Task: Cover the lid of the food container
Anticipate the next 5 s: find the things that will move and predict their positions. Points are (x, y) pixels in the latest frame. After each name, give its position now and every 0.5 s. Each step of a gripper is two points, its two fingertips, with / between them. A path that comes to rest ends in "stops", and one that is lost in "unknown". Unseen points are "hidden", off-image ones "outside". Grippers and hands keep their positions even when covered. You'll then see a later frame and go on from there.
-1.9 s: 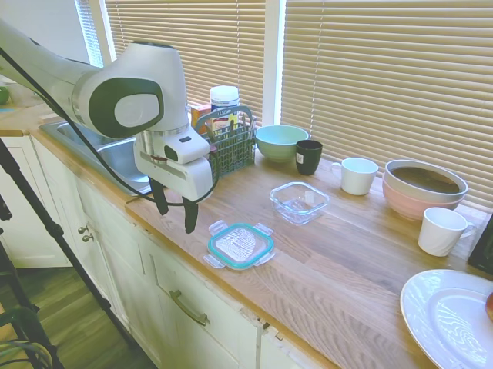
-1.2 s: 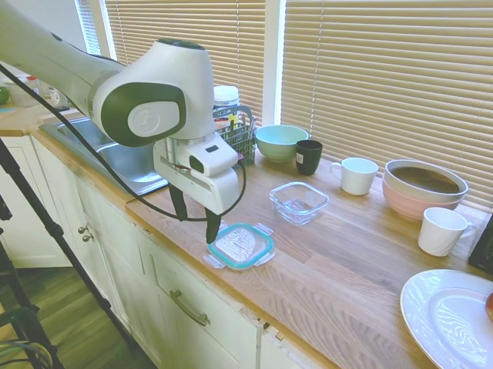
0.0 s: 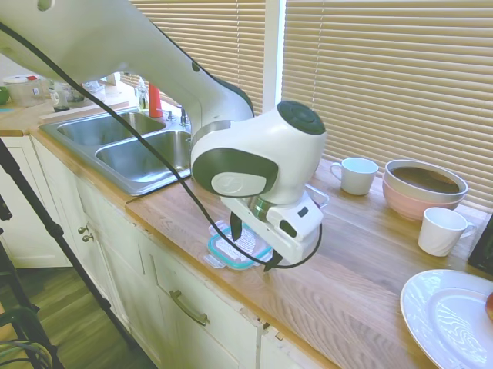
clear lid with teal rim: (240, 245) (239, 245) (239, 244) (239, 244) (237, 243) (235, 242) (233, 241) (230, 237) (226, 236) (226, 234) (235, 230)
gripper: (265, 263)/(239, 238) (265, 260)/(240, 235) (273, 256)/(248, 231) (273, 256)/(248, 230) (270, 256)/(245, 230) (269, 256)/(244, 230) (263, 256)/(244, 236) (255, 254)/(246, 244) (250, 248)/(249, 248) (248, 228)/(248, 228) (241, 205)/(241, 205)

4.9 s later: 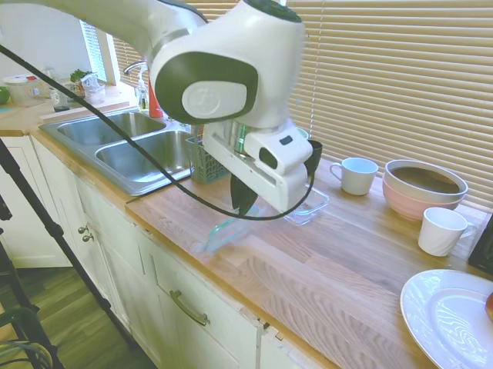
clear lid with teal rim: (232, 231) (243, 227) (264, 217) (292, 204) (306, 196) (310, 190) (311, 187) (315, 186) (324, 187) (322, 188) (318, 183)
gripper: (243, 210)/(243, 210) (245, 204)/(245, 204) (273, 186)/(273, 186) (299, 167)/(299, 167) (324, 156)/(324, 156) (325, 154)/(325, 154) (317, 147)/(317, 147) (323, 149)/(323, 149) (333, 152)/(333, 152) (334, 155)/(334, 155) (322, 144)/(322, 144)

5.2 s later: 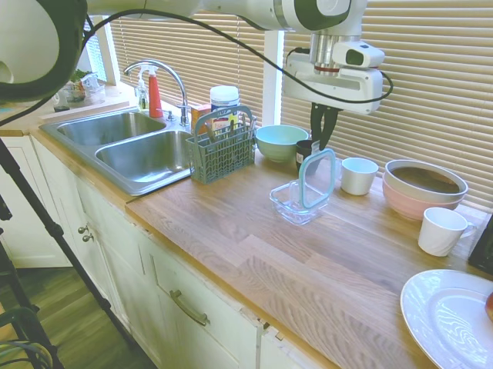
clear lid with teal rim: (316, 180) (311, 178) (306, 175) (301, 177) (298, 181) (295, 186) (296, 191) (299, 196) (304, 196) (308, 196) (309, 197)
gripper: (320, 144)/(320, 144) (313, 140)/(313, 140) (299, 144)/(299, 144) (289, 145)/(289, 145) (287, 156)/(287, 156) (276, 163)/(276, 163) (274, 173)/(274, 173) (276, 178)/(276, 178) (283, 177)/(283, 177) (285, 177)/(285, 177) (291, 174)/(283, 173)

